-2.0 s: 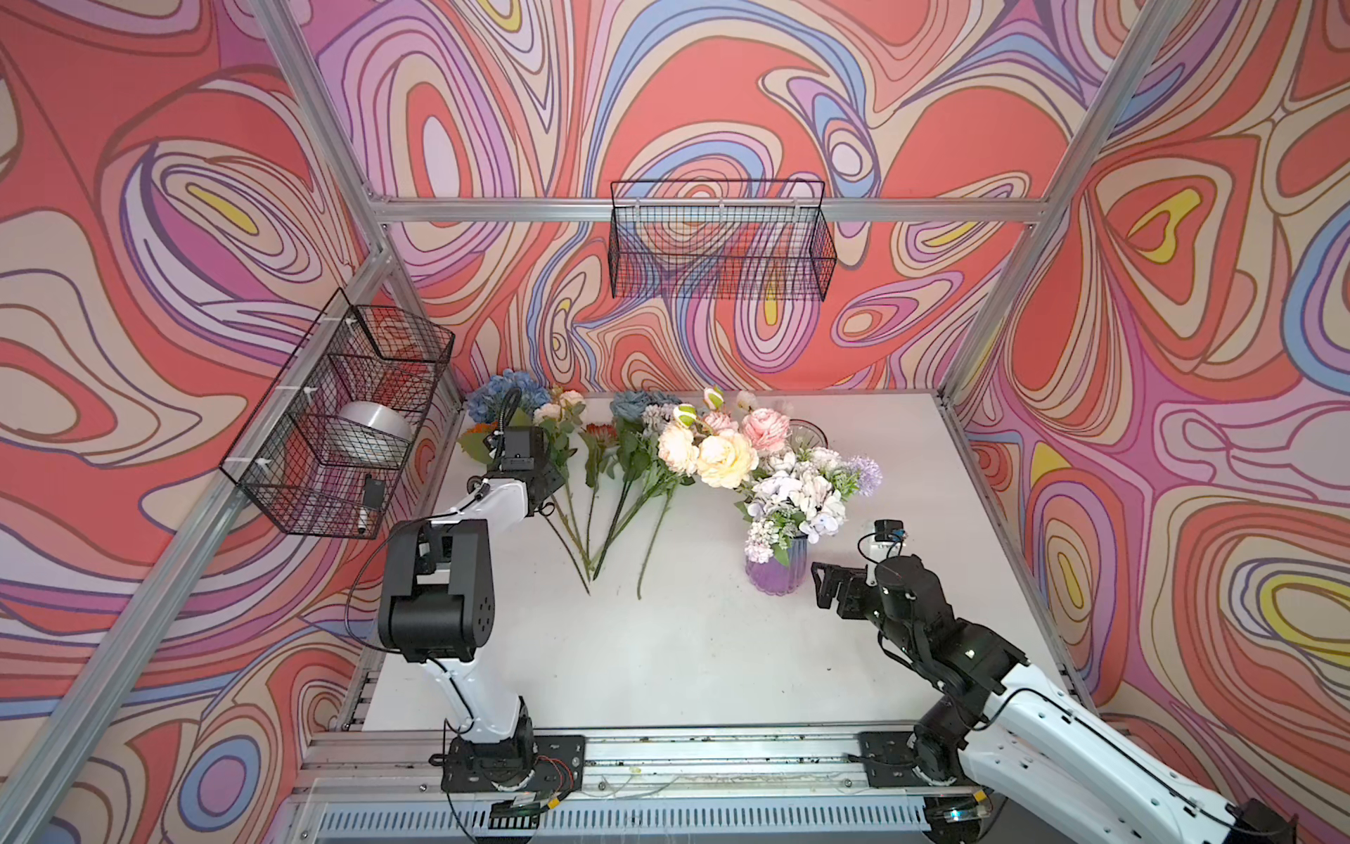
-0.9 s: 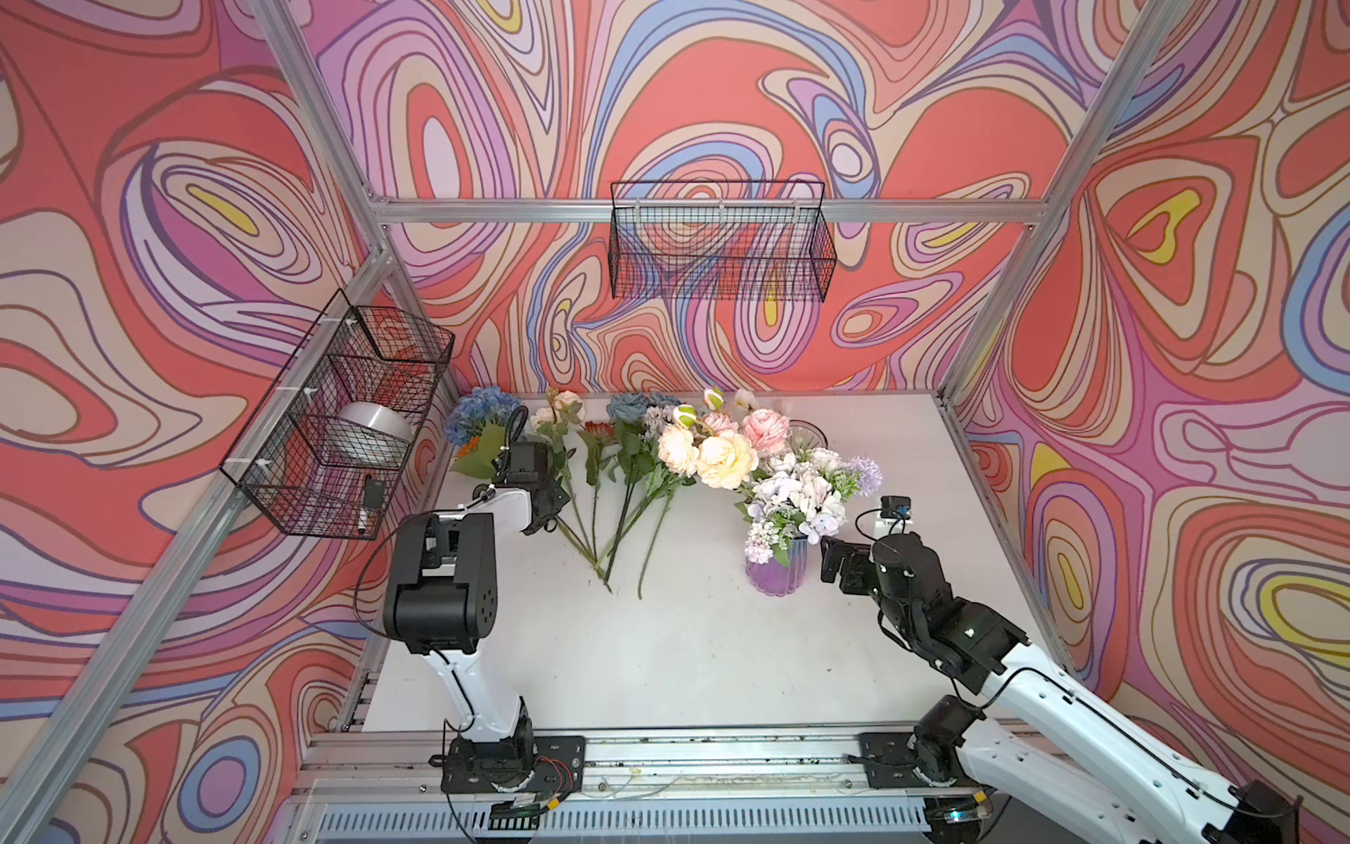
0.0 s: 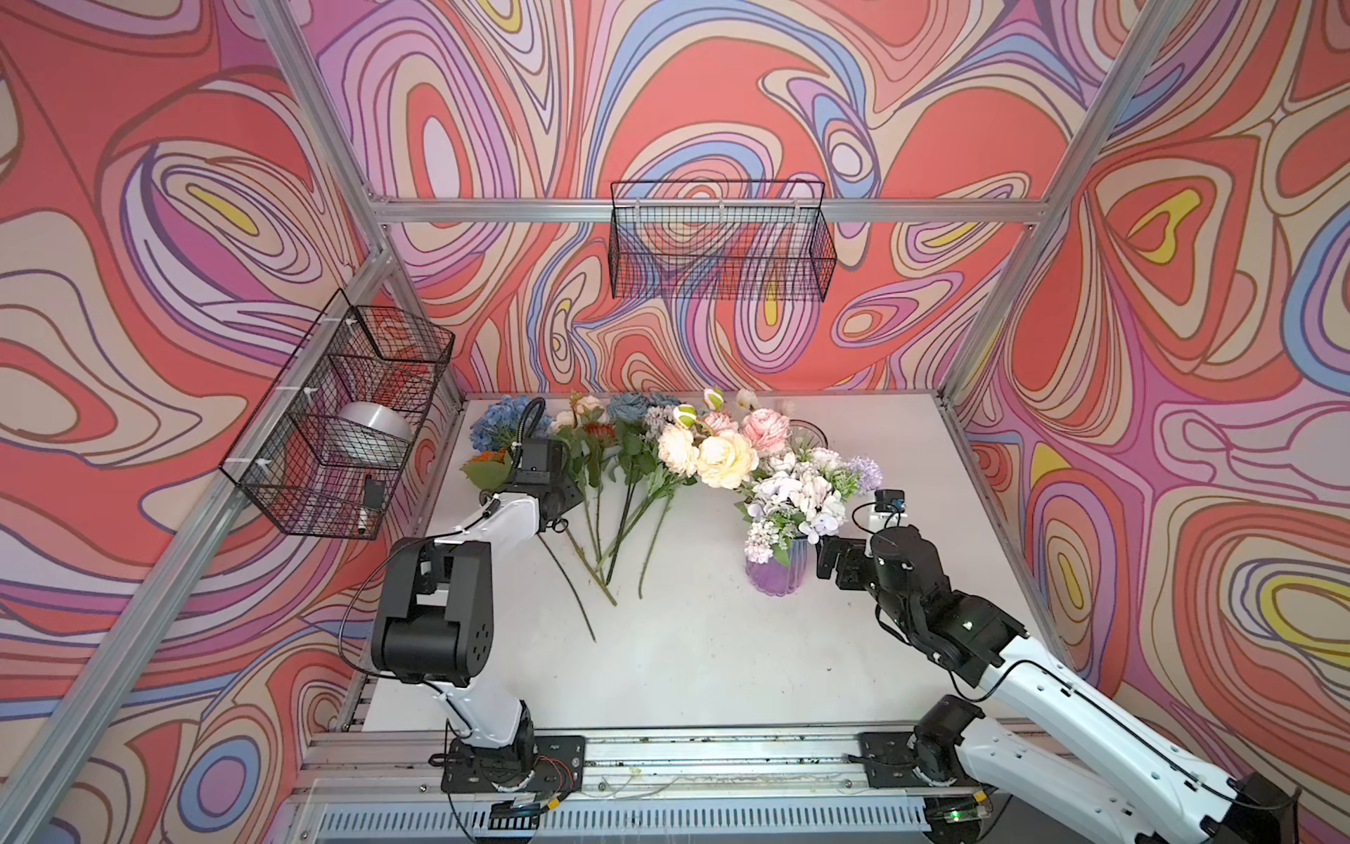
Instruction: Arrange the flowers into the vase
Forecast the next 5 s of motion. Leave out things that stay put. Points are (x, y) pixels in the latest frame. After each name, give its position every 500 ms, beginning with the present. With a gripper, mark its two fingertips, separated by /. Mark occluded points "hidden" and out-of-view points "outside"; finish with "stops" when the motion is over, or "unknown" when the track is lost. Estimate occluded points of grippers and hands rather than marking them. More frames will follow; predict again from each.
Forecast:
blue hydrangea stem: (529, 475) (529, 475) (523, 471) (519, 424) (536, 362) (571, 288) (625, 274) (689, 301) (753, 328) (795, 384) (764, 447)
white and lilac flower bunch: (806, 502) (804, 502) (799, 500) (801, 496) (807, 490) (820, 480) (828, 475) (831, 476) (833, 477) stops
robot's left gripper: (545, 507)/(570, 491) (545, 514)/(565, 502) (549, 506)/(552, 504) (545, 474)/(548, 471) (575, 439)/(579, 437) (623, 405)/(628, 406) (697, 394)/(701, 396) (750, 402)/(755, 405) (767, 425)/(772, 428) (784, 469)/(788, 471) (767, 477)/(814, 502)
robot's right gripper: (817, 536)/(872, 539) (798, 545)/(848, 537) (790, 527)/(838, 512) (788, 504)/(825, 492) (804, 488)/(830, 482) (823, 474)/(844, 476) (834, 466)/(853, 471) (839, 470)/(857, 476) stops

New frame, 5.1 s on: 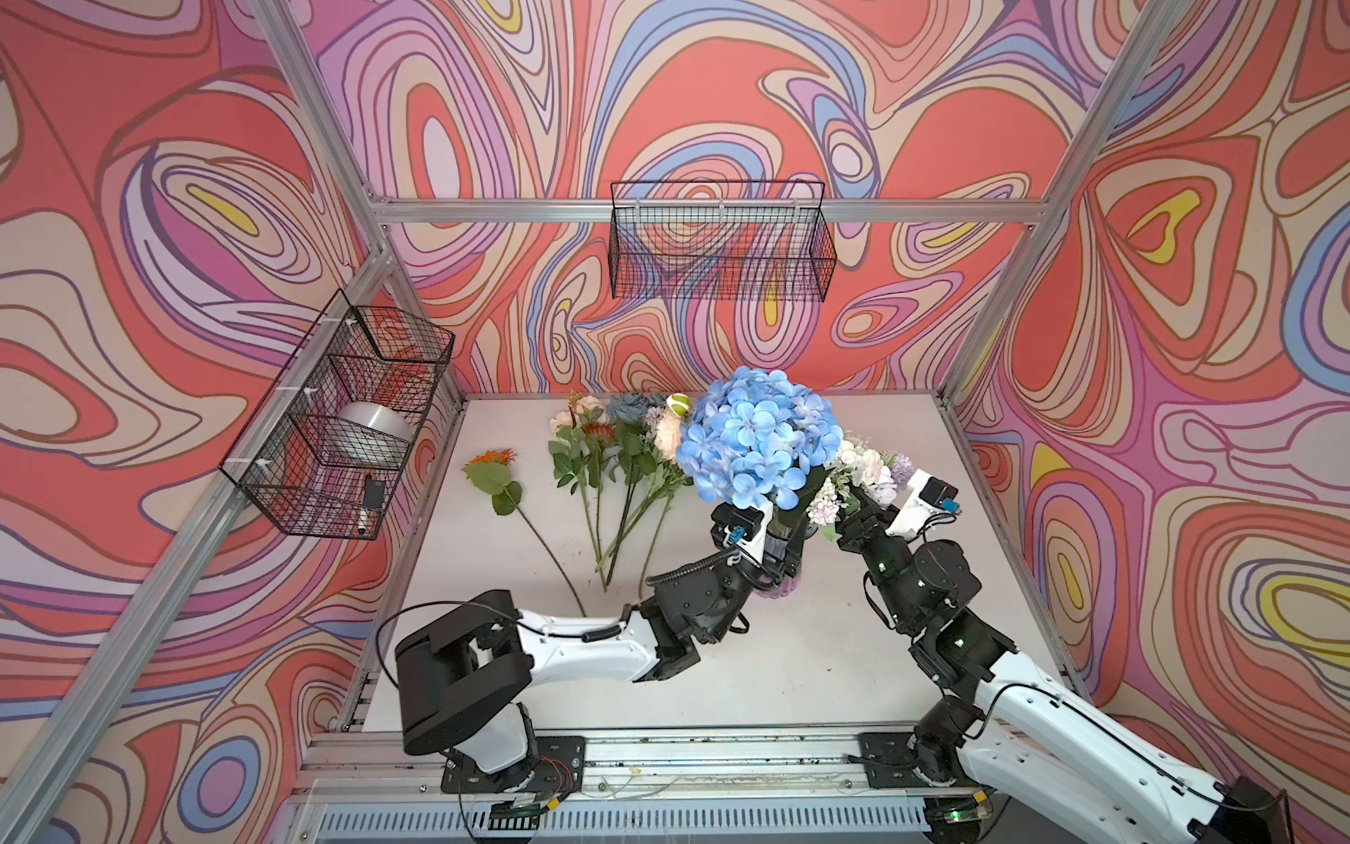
orange sunflower stem: (519, 523) (519, 523) (519, 523) (519, 523) (519, 523) (519, 523) (520, 520) (530, 494) (564, 462) (608, 451) (689, 461)
robot's left gripper: (762, 484)/(811, 511) (733, 510)/(791, 541) (688, 545)/(734, 562) (564, 520)/(605, 504) (506, 533)/(543, 500) (505, 517)/(529, 493) (524, 511)/(525, 510) (523, 475)/(524, 473) (559, 444)/(561, 443) (628, 455)/(630, 456) (743, 506)/(745, 509)
robot's right gripper: (840, 479)/(858, 485) (835, 481)/(854, 487) (823, 483)/(848, 490) (821, 489)/(863, 498) (834, 515)/(879, 525) (840, 521)/(888, 532) (847, 514)/(897, 524) (846, 491)/(898, 496) (835, 450)/(872, 441) (786, 485)/(800, 471) (772, 512)/(780, 500)

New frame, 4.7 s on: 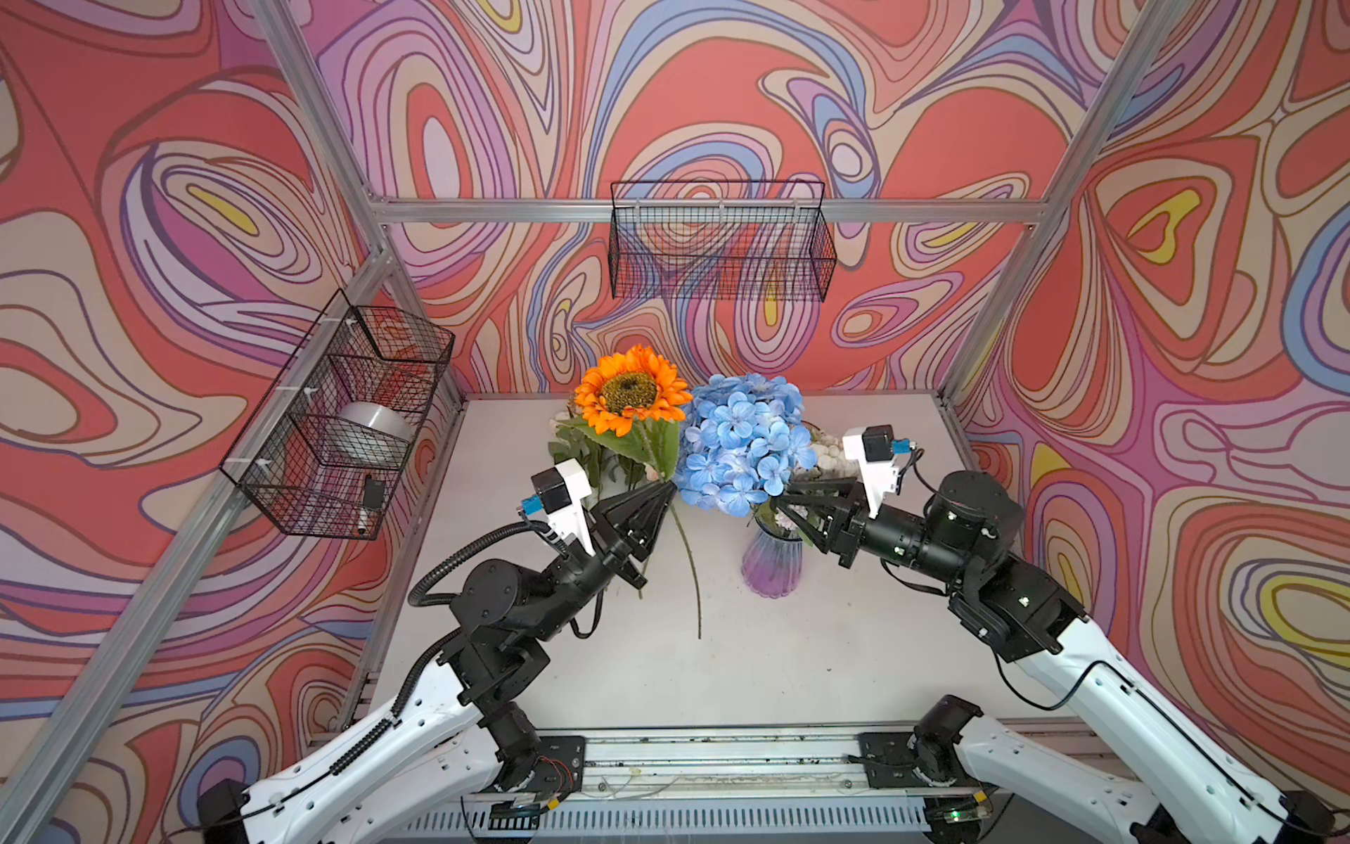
orange sunflower stem: (639, 462) (722, 461) (790, 457) (800, 454) (804, 452) (818, 448) (856, 417) (877, 388) (900, 376) (881, 393) (845, 428)
robot's left gripper: (670, 480)/(672, 482) (769, 498)/(770, 500) (791, 487)/(792, 489) (794, 484)/(796, 486) (801, 486)/(802, 488) (791, 473)/(812, 501) (741, 463)/(786, 510) (732, 465)/(781, 504) (726, 465)/(776, 501) stops
robot's right gripper: (778, 500)/(788, 487) (776, 520)/(784, 506) (767, 526)/(773, 513) (790, 530)/(799, 517) (780, 527)/(788, 513) (784, 515)/(785, 513) (800, 486)/(802, 484) (838, 440)/(841, 437) (830, 424)/(832, 422) (830, 442)/(833, 439) (806, 477)/(808, 475)

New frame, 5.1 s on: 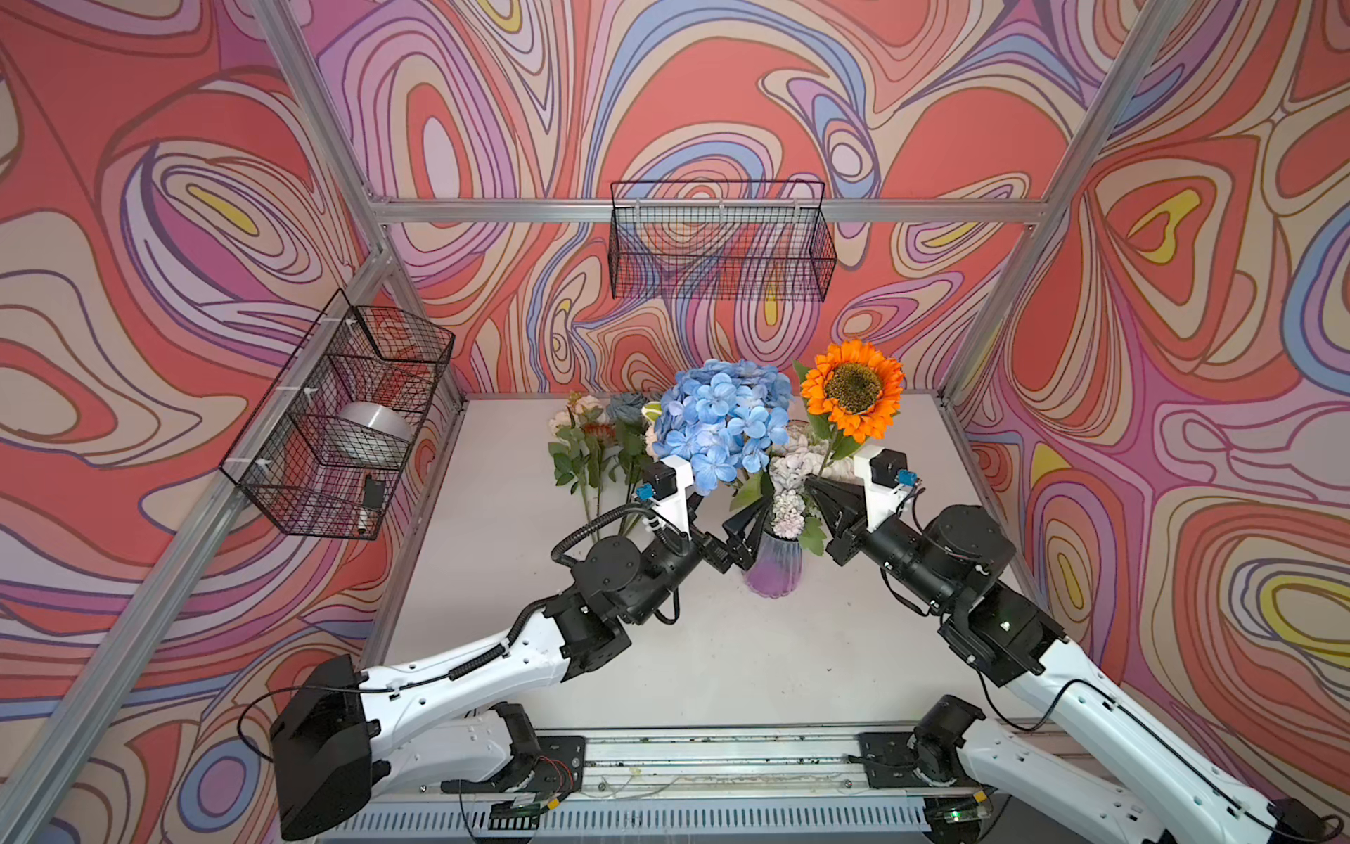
orange sunflower stem: (837, 435) (851, 448) (865, 462) (841, 480) (836, 497) (842, 513) (844, 525) stops
robot's left gripper: (718, 468)/(770, 497) (713, 469)/(766, 496) (711, 469)/(764, 494) (703, 467)/(758, 489) (678, 471)/(734, 488) (602, 508)/(654, 508) (544, 529)/(575, 513) (559, 495)/(587, 479) (566, 514)/(589, 503) (578, 507)/(579, 506) (573, 512)/(573, 511)
robot's right gripper: (807, 481)/(809, 479) (806, 494)/(825, 482) (821, 485)/(825, 483) (804, 504)/(809, 502) (807, 520)/(830, 510) (813, 540)/(837, 533) (808, 545)/(832, 540) (807, 543)/(833, 538) (807, 543)/(840, 538) (817, 532)/(855, 525) (837, 520)/(877, 515)

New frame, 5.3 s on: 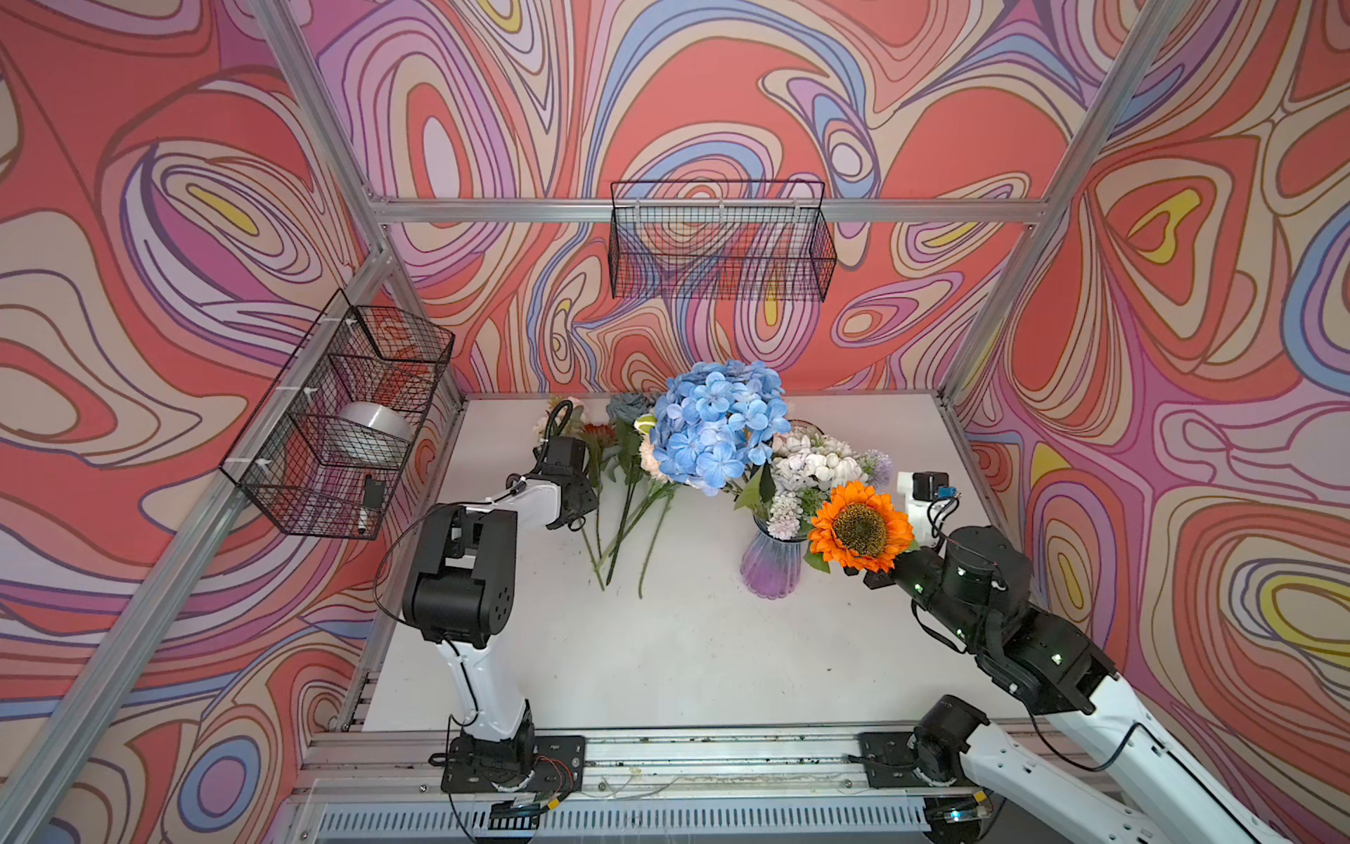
pale peach rose stem: (570, 475) (564, 473) (559, 476) (560, 452) (557, 407) (660, 426) (810, 468) (822, 414) (837, 400) (853, 405) (863, 372)
robot's left gripper: (562, 511)/(584, 500) (569, 505)/(581, 499) (572, 502)/(574, 501) (564, 512)/(566, 511) (584, 476)/(587, 475) (650, 495)/(653, 496) (762, 552)/(764, 555) (770, 507)/(773, 509) (773, 500)/(776, 503) (762, 487)/(798, 523) (698, 476)/(744, 505)
robot's right gripper: (830, 519)/(871, 513) (828, 514)/(869, 508) (830, 509)/(871, 502) (842, 492)/(883, 482) (845, 493)/(888, 485) (851, 474)/(891, 464) (832, 452)/(854, 429) (792, 469)/(806, 439) (783, 465)/(793, 437) (799, 450)/(801, 445) (800, 410)/(803, 406)

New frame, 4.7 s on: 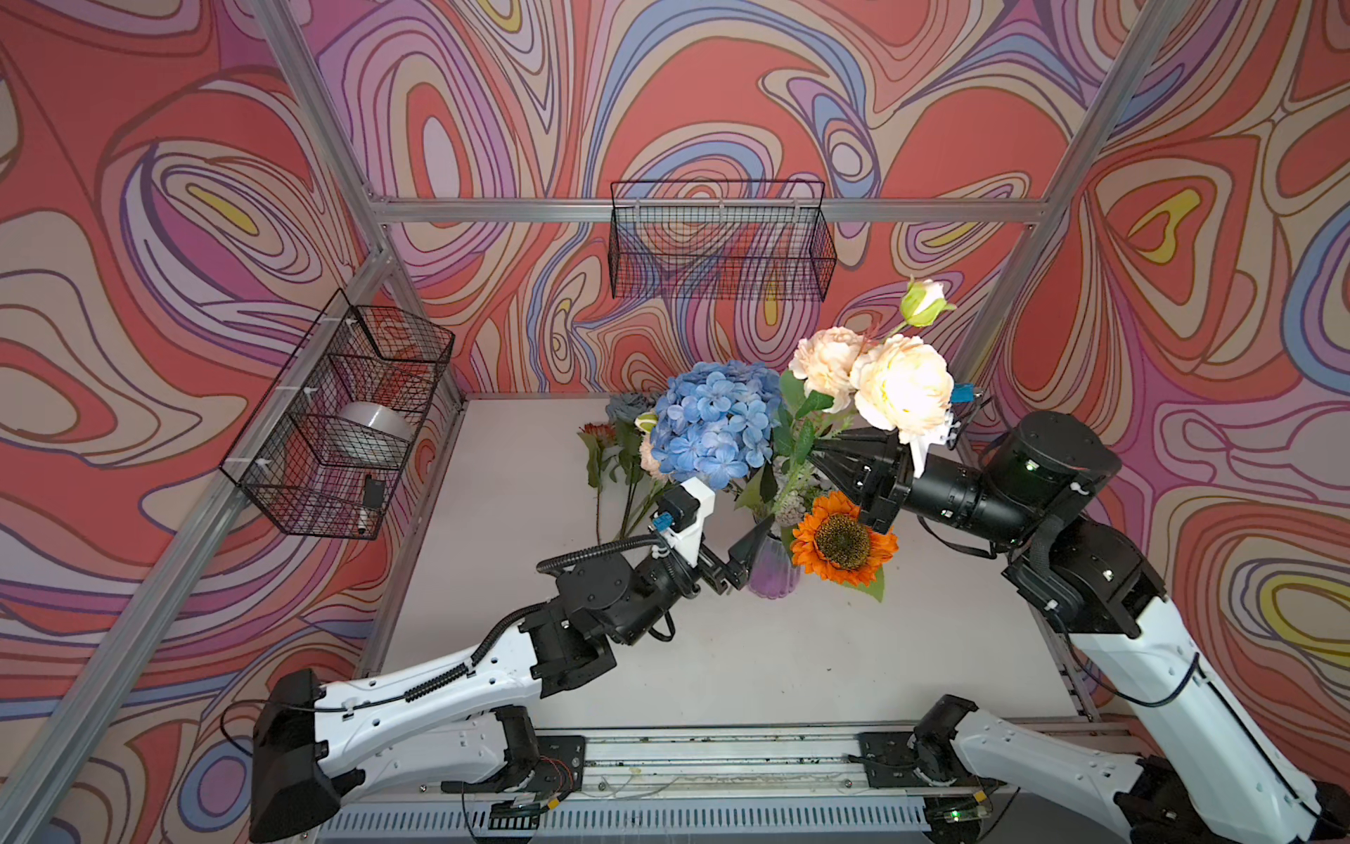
pale peach rose stem: (854, 407) (869, 348) (844, 361) (786, 415) (763, 449) (759, 470) (761, 475) (776, 463) (787, 458) (794, 455) (800, 459)
robot's left gripper: (726, 477)/(775, 518) (694, 474)/(739, 501) (699, 472)/(742, 494) (695, 461)/(738, 479) (692, 453)/(733, 468) (693, 453)/(734, 469) (701, 474)/(730, 494) (735, 466)/(758, 492) (761, 444)/(784, 468) (772, 448)/(777, 452) (777, 470)/(781, 473)
robot's right gripper: (800, 444)/(802, 440) (807, 389)/(810, 385) (804, 387)/(807, 383) (761, 437)/(764, 432) (763, 475)/(766, 467) (745, 483)/(757, 454) (752, 477)/(766, 445) (764, 467)/(777, 444) (794, 455)/(811, 432) (836, 414)/(870, 398) (885, 427)/(944, 428)

